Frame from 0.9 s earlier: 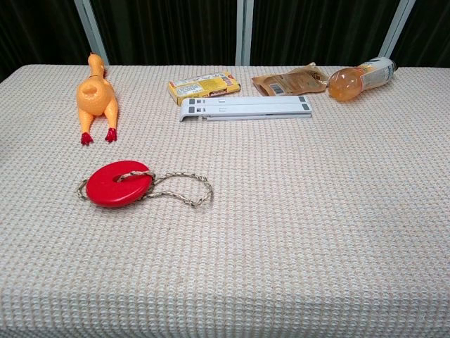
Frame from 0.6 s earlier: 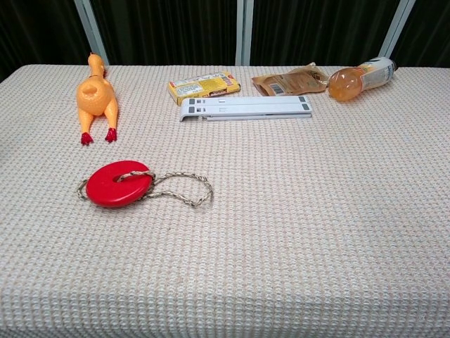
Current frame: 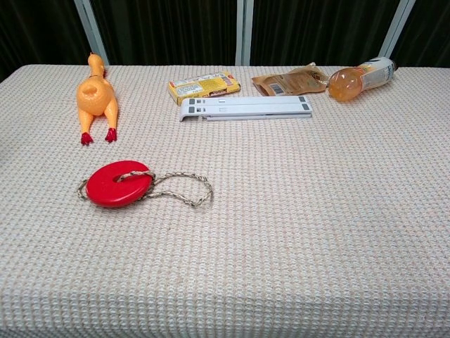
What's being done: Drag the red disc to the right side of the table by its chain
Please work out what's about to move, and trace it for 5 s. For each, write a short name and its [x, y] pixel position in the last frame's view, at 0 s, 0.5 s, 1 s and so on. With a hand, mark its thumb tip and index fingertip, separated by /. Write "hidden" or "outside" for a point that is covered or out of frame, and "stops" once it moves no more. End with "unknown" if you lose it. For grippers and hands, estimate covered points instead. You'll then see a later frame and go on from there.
red disc with rope: [120, 184] [120, 184] [120, 184] [120, 184] [120, 184] [121, 184] [128, 180] [168, 168] [299, 160] [378, 160] [415, 161]
five-fingered robot hand: outside [378, 169]/[320, 93] [271, 186]/[207, 131] [236, 214]/[172, 171] [241, 220]/[179, 180] [243, 205]/[190, 170] [247, 171]/[232, 161] [339, 131]/[334, 127] outside outside outside

